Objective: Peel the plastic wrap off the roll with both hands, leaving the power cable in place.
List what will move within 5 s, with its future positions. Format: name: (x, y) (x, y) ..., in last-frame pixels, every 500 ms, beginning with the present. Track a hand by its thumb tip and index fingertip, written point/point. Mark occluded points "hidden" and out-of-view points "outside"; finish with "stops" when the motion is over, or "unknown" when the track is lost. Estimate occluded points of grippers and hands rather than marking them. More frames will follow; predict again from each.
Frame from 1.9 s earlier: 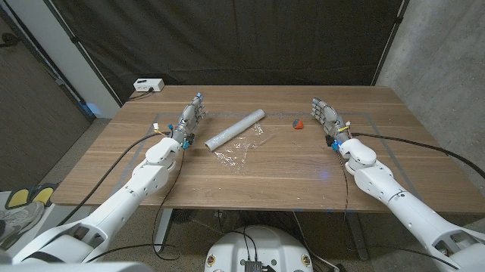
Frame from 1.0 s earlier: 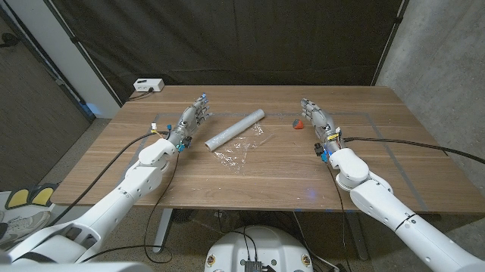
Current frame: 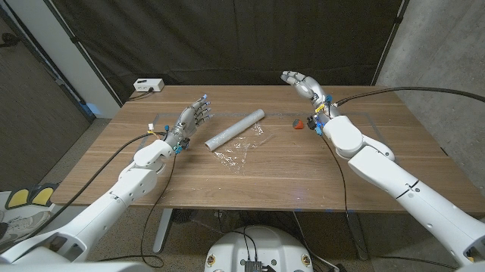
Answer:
right robot hand: (287, 79)/(283, 73) (270, 73)/(266, 70) (255, 76)/(251, 76) (244, 82)/(242, 83) (237, 88)/(236, 88) (232, 93)/(232, 91) (227, 99)/(229, 94) (225, 106)/(229, 100) (227, 112)/(230, 105) (230, 119)/(233, 110) (237, 126)/(234, 114)

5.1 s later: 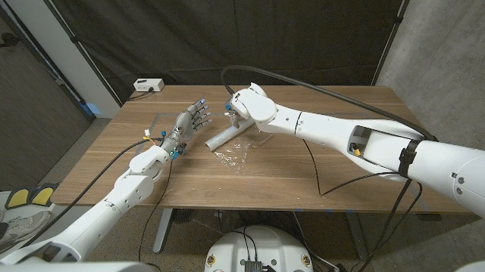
roll of clear plastic wrap: (235, 130) (235, 130) (235, 130) (234, 130) (236, 129) (238, 128) (240, 127) (241, 121) (240, 111) (241, 103) (242, 98)
left robot hand: (192, 112)/(204, 100) (192, 112)/(203, 100) (191, 112)/(203, 101) (191, 113)/(202, 101) (190, 112)/(202, 100) (189, 111)/(201, 100) (189, 110)/(200, 99) (191, 109)/(200, 99) (194, 108)/(202, 98) (200, 106)/(202, 98) (207, 104)/(201, 98)
right robot hand: (238, 127)/(234, 115) (237, 131)/(234, 119) (237, 134)/(234, 121) (236, 136)/(234, 122) (236, 136)/(235, 121) (236, 135)/(236, 120) (236, 135)/(237, 118) (235, 126)/(239, 112) (233, 113)/(240, 101) (234, 103)/(242, 93) (235, 98)/(243, 88)

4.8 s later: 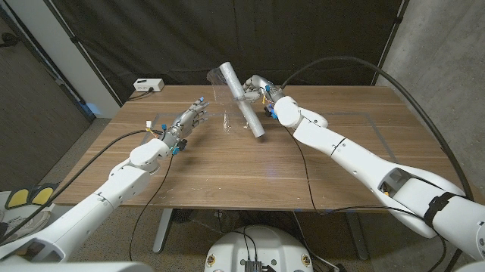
roll of clear plastic wrap: (242, 100) (242, 94) (237, 92) (234, 91) (233, 92) (234, 95) (235, 103) (234, 113) (233, 118) (232, 118) (234, 121)
left robot hand: (205, 105)/(202, 98) (210, 103)/(201, 97) (214, 101)/(205, 97) (221, 104)/(212, 97) (228, 108)/(223, 99) (229, 106)/(227, 103) (227, 104)/(226, 106) (228, 104)/(226, 108) (227, 105)/(227, 110) (226, 107)/(229, 112) (229, 107)/(231, 112)
right robot hand: (235, 100)/(242, 90) (234, 94)/(243, 85) (229, 92)/(239, 81) (226, 91)/(236, 79) (226, 91)/(235, 80) (227, 93)/(235, 84) (229, 97)/(236, 93) (228, 104)/(231, 107) (228, 104)/(224, 118) (230, 97)/(218, 122) (231, 100)/(215, 126)

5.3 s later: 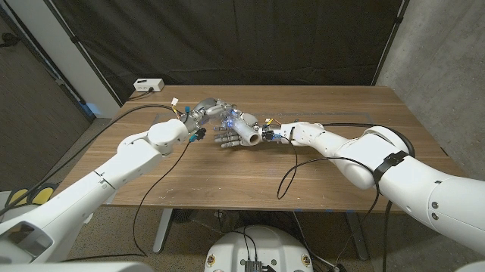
roll of clear plastic wrap: (236, 125) (232, 135) (231, 137) (229, 138) (229, 136) (228, 135) (226, 132) (223, 129) (221, 130) stops
left robot hand: (230, 107)/(233, 111) (230, 103)/(233, 109) (228, 98)/(231, 104) (225, 92)/(228, 98) (223, 87)/(226, 93) (220, 81)/(223, 88) (217, 75)/(220, 83) (212, 67)/(216, 76) (214, 60)/(216, 69) (204, 14)/(211, 37) (201, 37)/(201, 59)

